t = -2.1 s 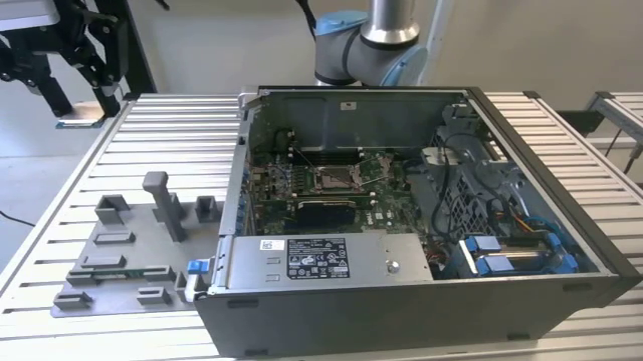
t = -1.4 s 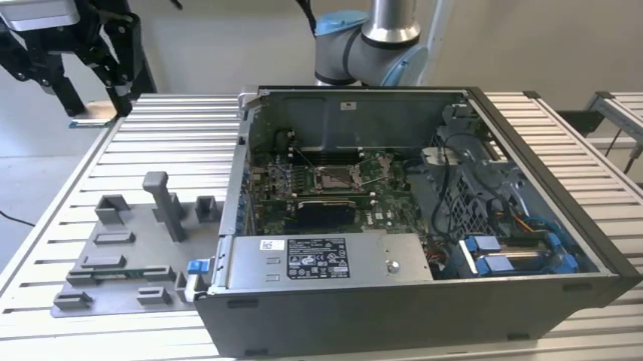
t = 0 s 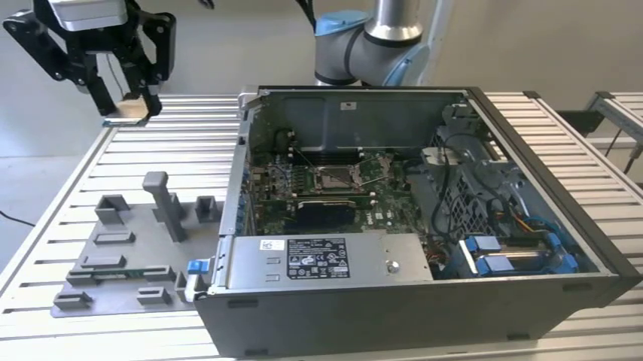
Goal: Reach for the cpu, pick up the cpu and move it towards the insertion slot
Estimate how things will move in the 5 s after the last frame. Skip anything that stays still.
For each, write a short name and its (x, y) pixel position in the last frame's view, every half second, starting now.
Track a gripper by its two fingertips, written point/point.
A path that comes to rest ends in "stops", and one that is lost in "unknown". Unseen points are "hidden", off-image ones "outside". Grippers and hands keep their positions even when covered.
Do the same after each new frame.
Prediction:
square metal-topped CPU: (128, 111) (135, 111) (141, 111) (147, 111) (153, 111) (159, 111) (165, 111) (178, 111) (193, 110) (200, 110) (207, 110)
gripper: (140, 115)/(140, 115) (148, 115)/(148, 115) (153, 115)/(153, 115) (159, 115)/(159, 115) (165, 115)/(165, 115) (171, 115)/(171, 115) (178, 115)/(178, 115) (193, 115)/(193, 115) (205, 115)/(205, 115) (212, 115)/(212, 115) (218, 115)/(218, 115)

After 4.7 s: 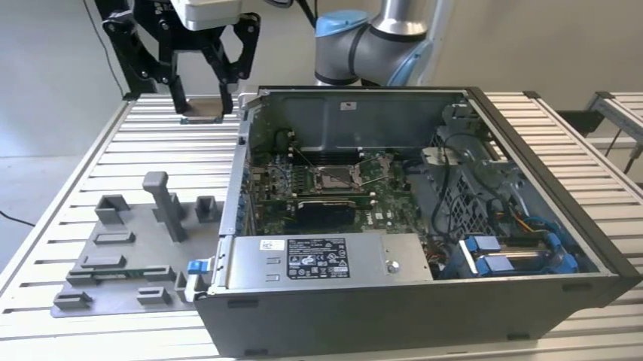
square metal-topped CPU: (203, 110) (209, 110) (215, 109) (220, 109) (226, 109) (231, 109) (237, 109) (243, 108) (248, 108) (253, 108) (258, 108)
gripper: (214, 115)/(214, 115) (220, 115)/(220, 115) (226, 115)/(226, 115) (232, 115)/(232, 115) (238, 115)/(238, 115) (243, 115)/(243, 115) (248, 115)/(248, 115) (252, 115)/(252, 115) (257, 115)/(257, 115) (262, 115)/(262, 115) (266, 115)/(266, 115)

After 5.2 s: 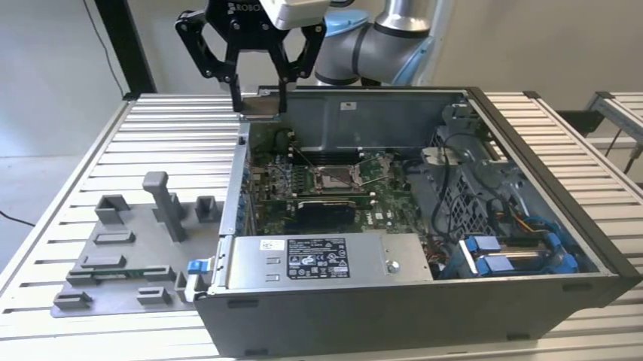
square metal-topped CPU: (260, 108) (270, 108) (279, 108) (289, 108) (301, 108) (316, 107) (322, 107) stops
gripper: (269, 115)/(269, 115) (275, 115)/(275, 115) (284, 115)/(284, 115) (297, 116)/(297, 116) (309, 116)/(309, 116) (322, 116)/(322, 116) (329, 116)/(329, 116) stops

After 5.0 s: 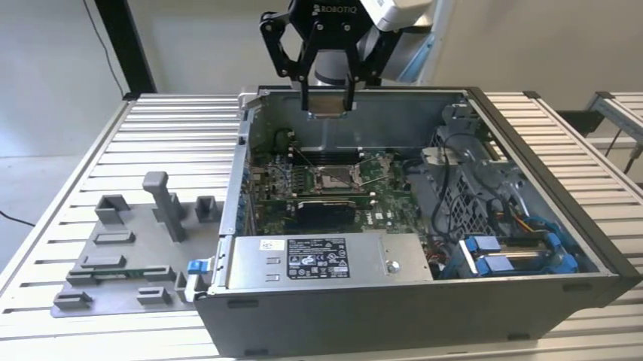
square metal-topped CPU: (327, 106) (329, 105) (331, 104) (334, 102) (336, 101) (338, 99) (340, 98) (345, 96) (349, 95) (353, 93) (354, 91)
gripper: (331, 115)/(331, 115) (334, 114)/(334, 114) (336, 113)/(336, 113) (338, 112)/(338, 112) (339, 110)/(339, 110) (340, 108)/(340, 108) (343, 106)/(343, 106) (348, 104)/(348, 104) (352, 103)/(352, 103) (357, 102)/(357, 102) (358, 100)/(358, 100)

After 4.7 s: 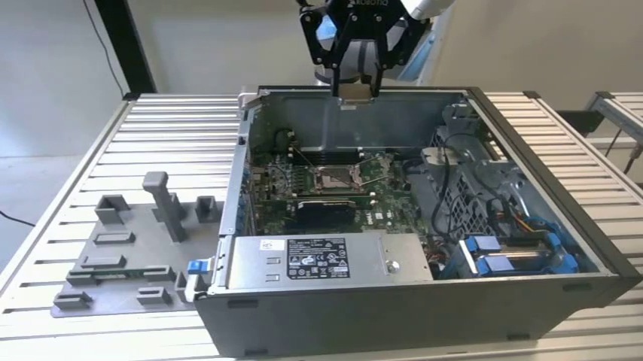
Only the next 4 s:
square metal-topped CPU: (355, 92) (354, 91) (354, 89) (353, 87) (351, 86) (351, 84) (350, 82) stops
gripper: (358, 101)/(358, 101) (358, 99)/(358, 99) (356, 97)/(356, 97) (355, 95)/(355, 95) (354, 93)/(354, 93) (354, 91)/(354, 91) (353, 87)/(353, 87) stops

